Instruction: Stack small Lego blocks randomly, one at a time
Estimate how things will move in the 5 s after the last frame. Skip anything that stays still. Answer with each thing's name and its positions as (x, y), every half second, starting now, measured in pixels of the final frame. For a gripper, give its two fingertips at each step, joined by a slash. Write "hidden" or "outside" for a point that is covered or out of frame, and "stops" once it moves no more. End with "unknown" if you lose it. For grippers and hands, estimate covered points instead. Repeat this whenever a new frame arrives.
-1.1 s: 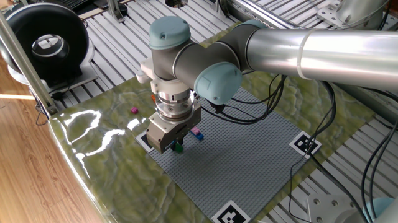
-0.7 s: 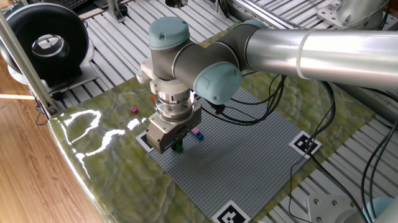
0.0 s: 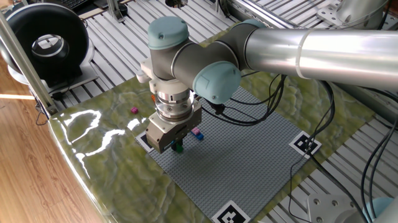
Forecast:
gripper: (177, 147)/(179, 145) (176, 146)/(179, 144) (175, 146)/(178, 143) (175, 145)/(178, 143) (175, 145)/(178, 143) (174, 145)/(177, 143) (175, 145)/(178, 143) (175, 146)/(179, 143) (172, 150)/(183, 141) (173, 152)/(184, 142) (169, 155)/(181, 145)

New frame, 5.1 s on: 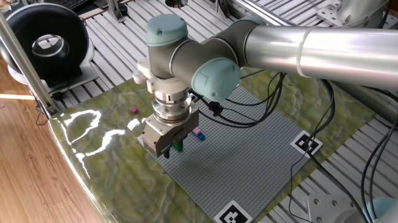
gripper: (168, 155)/(180, 146) (166, 155)/(178, 146) (166, 154)/(174, 149) (166, 154)/(172, 149) (166, 152)/(173, 147) (164, 153)/(176, 144) (165, 154)/(177, 145) (162, 146)/(174, 136) (148, 124)/(155, 120) (151, 109)/(155, 107) (154, 102)/(157, 100)

